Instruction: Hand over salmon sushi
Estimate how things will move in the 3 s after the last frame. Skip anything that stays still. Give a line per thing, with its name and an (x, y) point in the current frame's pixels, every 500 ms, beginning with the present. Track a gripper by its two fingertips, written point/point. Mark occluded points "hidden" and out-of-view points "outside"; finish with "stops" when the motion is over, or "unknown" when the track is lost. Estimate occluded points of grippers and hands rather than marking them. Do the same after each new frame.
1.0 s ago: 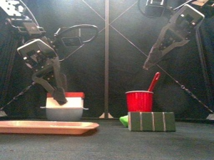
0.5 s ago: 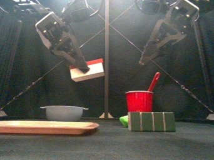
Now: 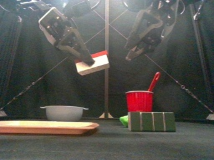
salmon sushi block: (92, 63) (95, 56) (96, 59) (97, 58) stops
left gripper: (92, 64)/(89, 65) (93, 56)/(91, 58) (95, 59)/(92, 61) (96, 58)/(93, 60) stops
right gripper: (127, 48)/(127, 59) (112, 54)/(116, 64) (109, 50)/(113, 60) (108, 53)/(112, 63) (107, 54)/(111, 63) (107, 55)/(111, 60) (107, 55)/(111, 60)

